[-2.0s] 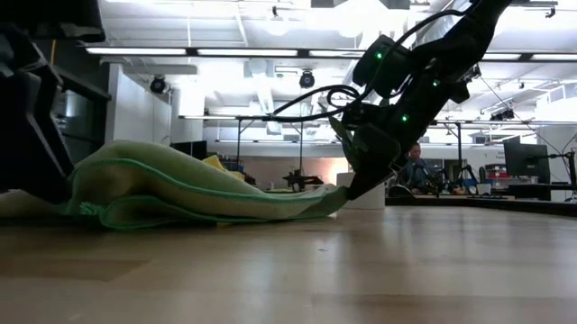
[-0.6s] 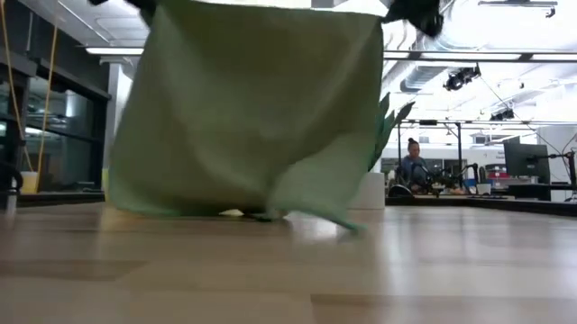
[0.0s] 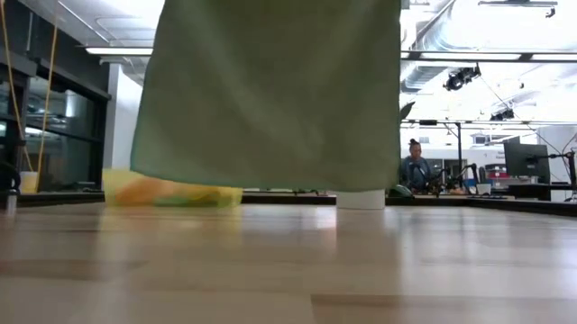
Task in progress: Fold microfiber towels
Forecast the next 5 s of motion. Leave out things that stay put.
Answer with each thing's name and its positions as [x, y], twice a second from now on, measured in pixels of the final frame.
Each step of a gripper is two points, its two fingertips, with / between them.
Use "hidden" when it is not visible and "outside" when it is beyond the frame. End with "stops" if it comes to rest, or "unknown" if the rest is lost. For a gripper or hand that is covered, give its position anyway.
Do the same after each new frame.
green microfiber towel: [269, 76] [272, 67] [279, 81] [297, 178] [295, 207] [302, 204] [302, 190] [302, 176] [306, 180] [307, 189] [305, 204]
robot's left gripper: outside outside outside [108, 50]/[108, 50] [171, 133]/[171, 133] [191, 159]/[191, 159] [195, 148]/[195, 148] [167, 119]/[167, 119] [128, 135]/[128, 135] [115, 164]/[114, 164] [95, 169]/[80, 162]
robot's right gripper: outside outside outside outside [466, 137]/[466, 137] [433, 157]/[433, 157] [430, 144]/[430, 144] [478, 141]/[478, 141] [509, 133]/[509, 133] [515, 158]/[515, 158] [516, 141]/[515, 146]

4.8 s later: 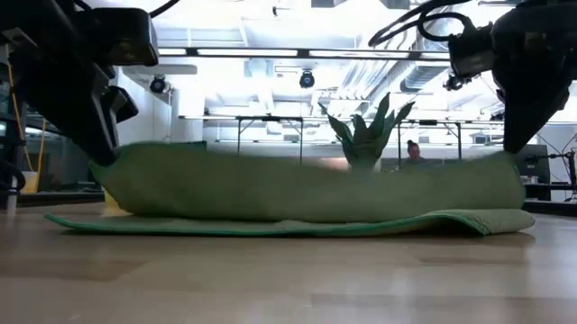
green microfiber towel: [307, 195] [302, 218] [302, 218] [302, 218] [323, 217] [358, 217] [455, 205] [482, 196] [451, 193] [404, 198] [395, 196]
robot's left gripper: [116, 165]/[112, 163] [73, 143]/[38, 117] [138, 77]/[129, 46] [170, 41]/outside [167, 52]/[159, 8] [165, 56]/[156, 13] [170, 59]/[162, 18] [182, 92]/[179, 62] [181, 168]/[181, 150] [203, 200]/[206, 185] [215, 201]/[218, 185]
robot's right gripper: [509, 153]/[510, 155] [525, 120]/[518, 130] [524, 156]/[537, 170] [469, 191]/[499, 210] [451, 210]/[479, 226] [456, 219]/[458, 220] [545, 164]/[545, 164] [486, 134]/[486, 134] [401, 149]/[401, 149] [347, 157]/[347, 157] [339, 154]/[339, 154]

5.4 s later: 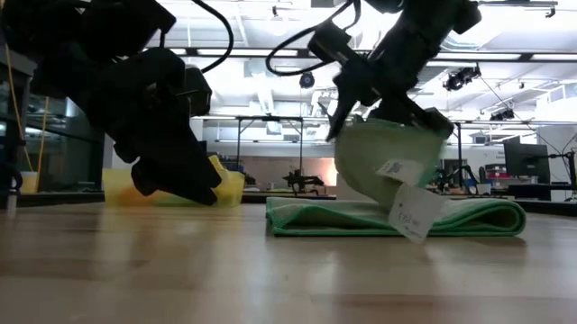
green microfiber towel: [397, 193] [383, 209] [383, 209] [383, 209] [389, 209] [405, 208] [427, 206] [449, 203] [450, 202] [437, 200] [424, 198]
robot's left gripper: [215, 201]/[218, 185] [213, 202]/[215, 186] [225, 152]/[224, 124] [233, 140]/[233, 114] [233, 142]/[234, 117] [226, 153]/[226, 130] [230, 153]/[233, 132] [230, 153]/[233, 133] [230, 152]/[233, 133] [233, 152]/[236, 135] [231, 153]/[235, 137]
robot's right gripper: [330, 145]/[342, 154] [303, 84]/[325, 111] [426, 151]/[452, 166] [432, 206]/[463, 225] [428, 214]/[450, 228] [519, 201]/[519, 201] [522, 166]/[522, 166] [453, 179]/[453, 179] [412, 180]/[415, 181] [377, 141]/[394, 167] [402, 92]/[405, 120]

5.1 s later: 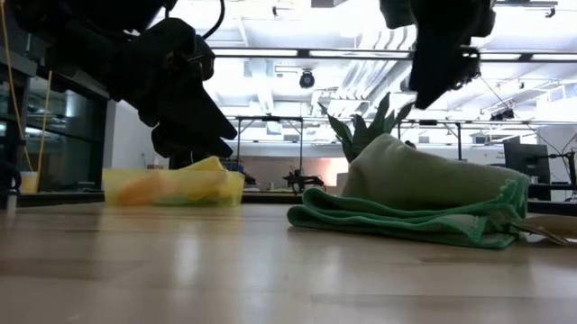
green microfiber towel: [422, 198] [420, 200] [411, 200] [393, 204] [367, 207] [356, 207] [356, 207] [295, 206] [236, 199] [226, 197] [227, 198]
robot's left gripper: [231, 153]/[235, 137] [231, 154]/[235, 138] [230, 156]/[235, 141] [231, 155]/[236, 141] [232, 154]/[237, 139] [251, 119]/[252, 95] [335, 117]/[336, 116] [234, 221]/[234, 221] [217, 202]/[216, 202] [233, 112]/[233, 112] [165, 135]/[167, 130]
robot's right gripper: [413, 94]/[418, 112] [395, 197]/[395, 198] [383, 160]/[383, 160] [361, 185]/[361, 185] [289, 160]/[289, 160] [409, 94]/[409, 94] [478, 75]/[478, 75] [483, 79]/[483, 79] [468, 72]/[468, 72] [460, 72]/[460, 72] [460, 72]/[460, 72]

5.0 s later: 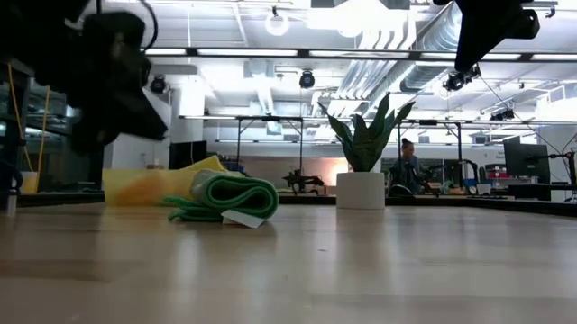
green microfiber towel: [227, 198] [227, 198] [227, 198] [244, 193] [255, 167] [205, 95] [184, 137] [182, 157] [170, 166] stops
robot's left gripper: [165, 135]/[167, 130] [168, 185]/[191, 155] [188, 214]/[221, 187] [218, 220]/[241, 202] [256, 154]/[257, 154] [209, 87]/[209, 87] [186, 126]/[186, 125] [180, 155]/[180, 155] [164, 160]/[169, 159] [166, 141]/[180, 138] [178, 136]/[181, 136]
robot's right gripper: [460, 72]/[460, 72] [458, 72]/[458, 72] [454, 71]/[454, 71] [448, 68]/[448, 68] [447, 67]/[447, 67] [440, 63]/[440, 63] [428, 54]/[428, 54] [428, 54]/[428, 54] [424, 54]/[424, 54] stops

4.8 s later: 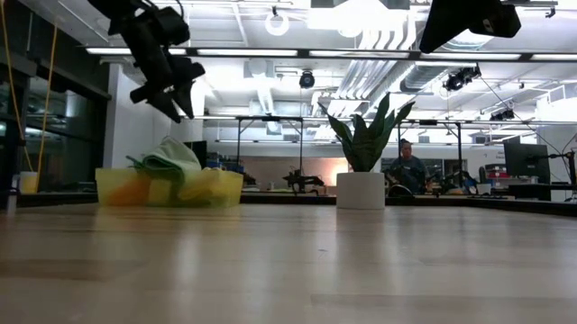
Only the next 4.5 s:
robot's left gripper: [179, 122]/[191, 118] [156, 161]/[156, 161] [157, 176]/[157, 176] [191, 75]/[191, 75] outside outside outside outside outside [162, 67]/[162, 67]
robot's right gripper: [424, 53]/[424, 53] [419, 55]/[419, 55] [407, 49]/[407, 49] [382, 42]/[382, 42] outside outside outside outside outside outside

